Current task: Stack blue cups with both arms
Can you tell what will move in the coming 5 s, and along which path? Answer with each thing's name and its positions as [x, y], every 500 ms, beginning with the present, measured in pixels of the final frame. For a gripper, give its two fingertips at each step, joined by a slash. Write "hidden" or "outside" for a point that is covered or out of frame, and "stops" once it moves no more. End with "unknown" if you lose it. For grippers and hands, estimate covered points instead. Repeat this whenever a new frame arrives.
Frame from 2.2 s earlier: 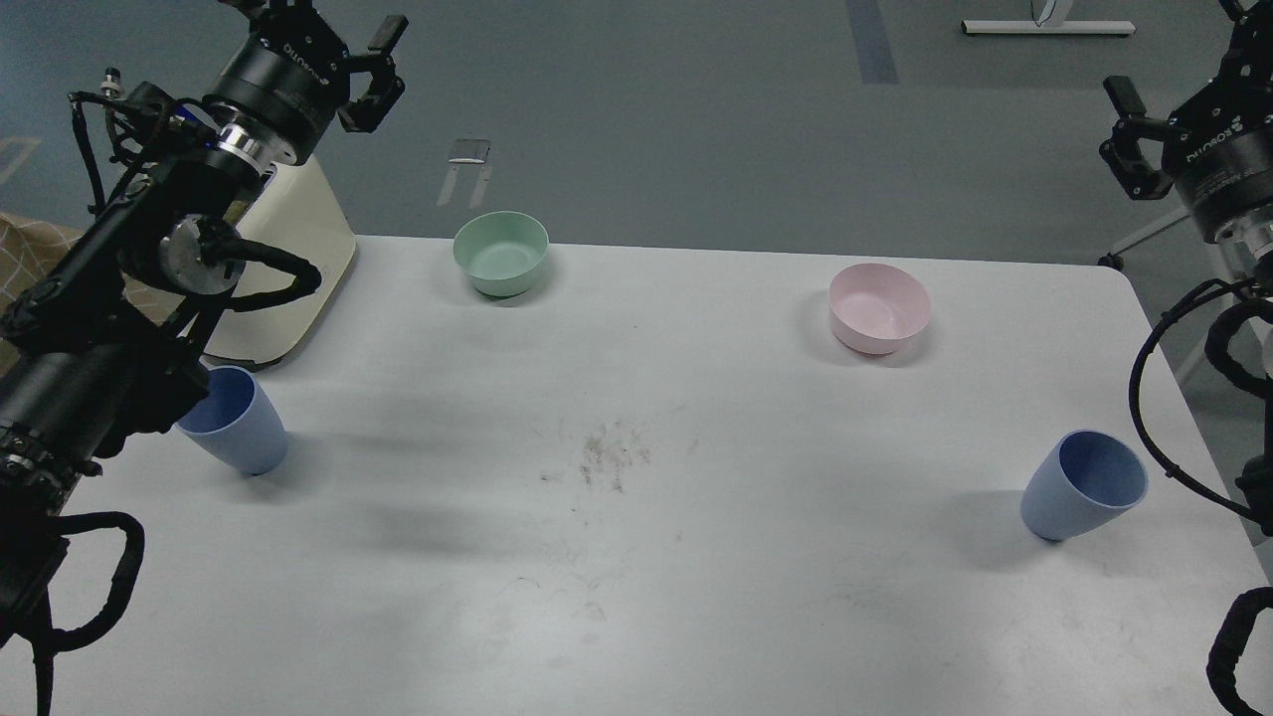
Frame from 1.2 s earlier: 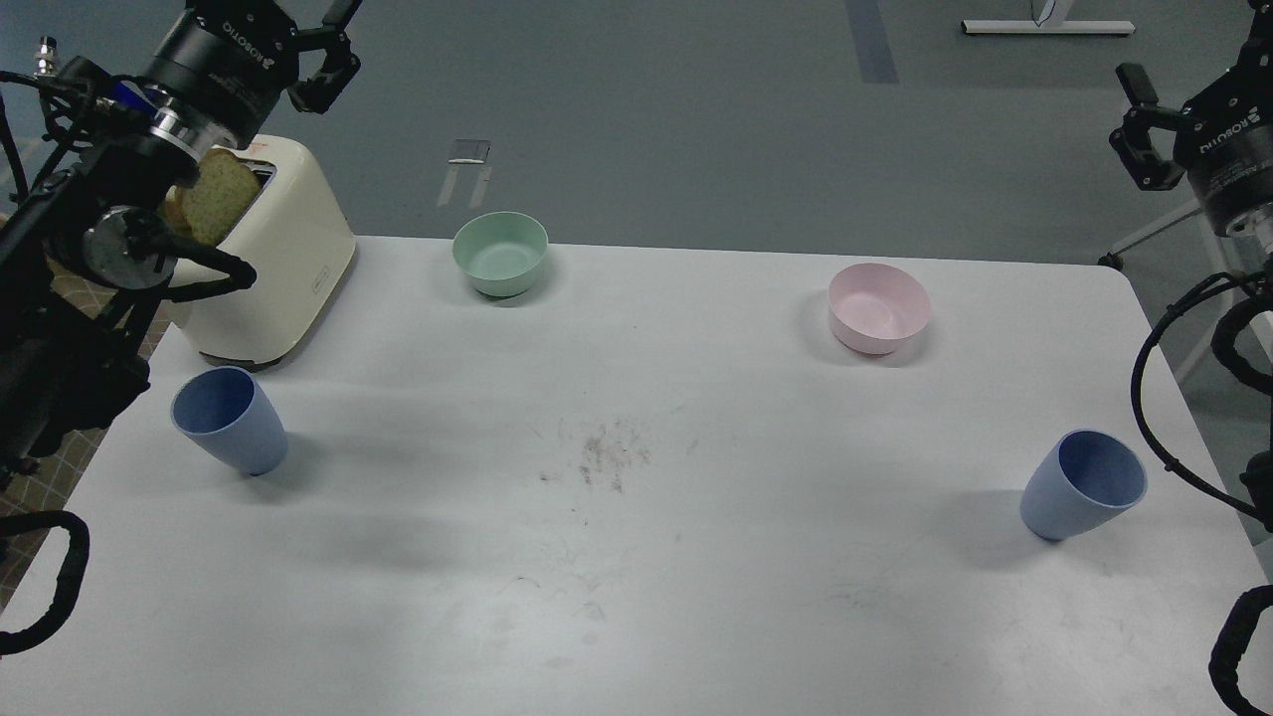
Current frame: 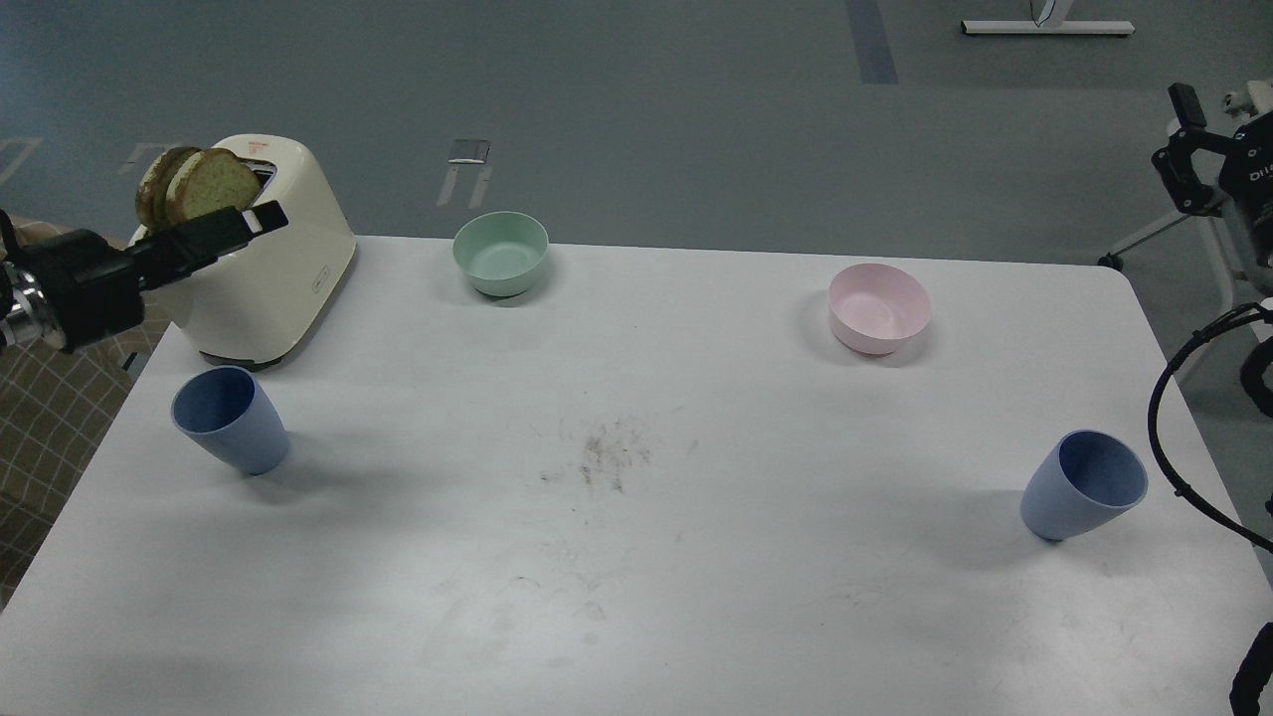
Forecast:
blue cup: [231, 420] [233, 420] [235, 420] [252, 399] [292, 346] [455, 313] [652, 385] [654, 414] stops
robot's left gripper: [279, 214]/[243, 235] [238, 351]/[180, 337] [212, 384]/[158, 374] [220, 391]/[208, 389] [218, 362]/[218, 362] [463, 249]/[463, 249] [654, 345]/[654, 345] [651, 376]/[651, 376] [658, 390]/[638, 359] [686, 275]/[636, 243] outside
robot's right gripper: outside/[1188, 76] outside/[1186, 79] outside/[1188, 78] outside/[1185, 79] outside/[1190, 80] outside outside outside outside outside outside

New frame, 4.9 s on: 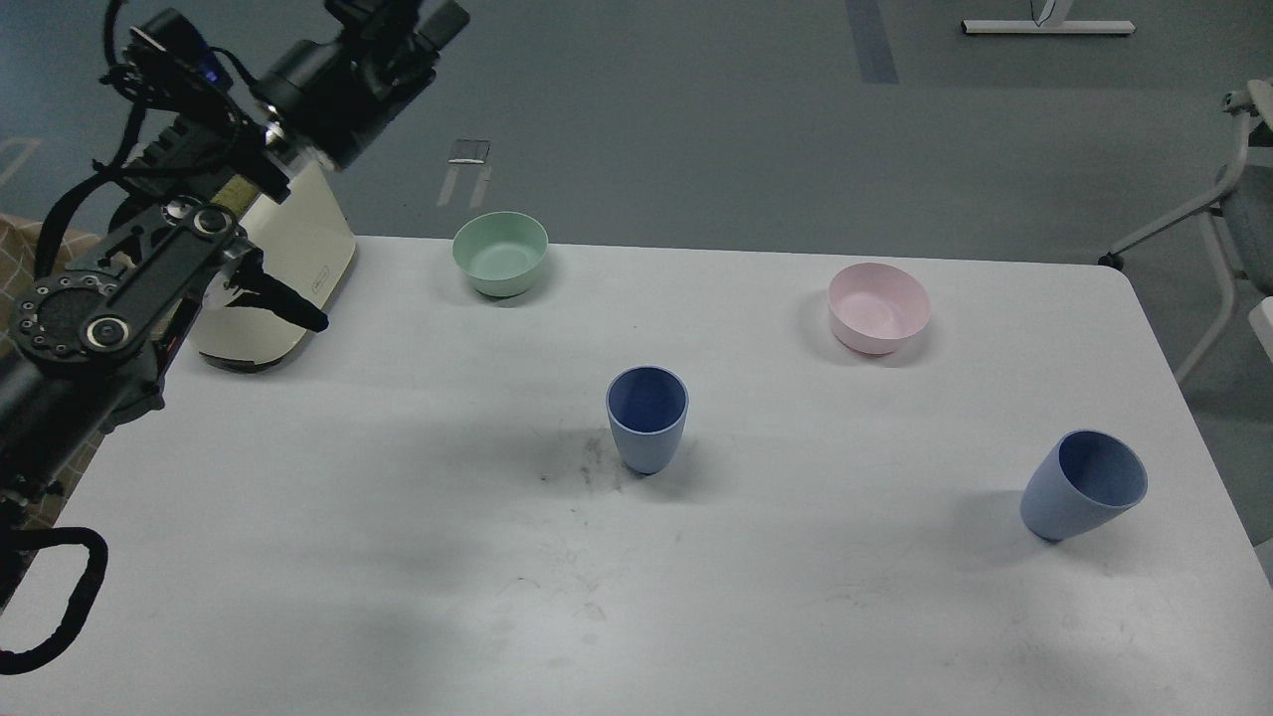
blue cup: [1082, 485] [1082, 485] [1081, 485] [1074, 481] [1073, 357] [908, 235] [714, 270] [650, 350] [646, 379] stops
robot's left gripper: outside/[479, 17] outside/[311, 10] outside/[323, 24] outside/[329, 32] outside/[329, 29] outside/[336, 30] outside/[361, 38] outside/[390, 66] stops
robot's right gripper: outside [1236, 287]/outside [1118, 428]/[1184, 440] [1099, 456]/[1112, 458] [1117, 405]/[1117, 405] [961, 124]/[961, 124] [684, 259]/[684, 259] [673, 313]/[673, 313] [662, 347]/[672, 340] [652, 370]/[696, 337] [685, 147]/[760, 134]

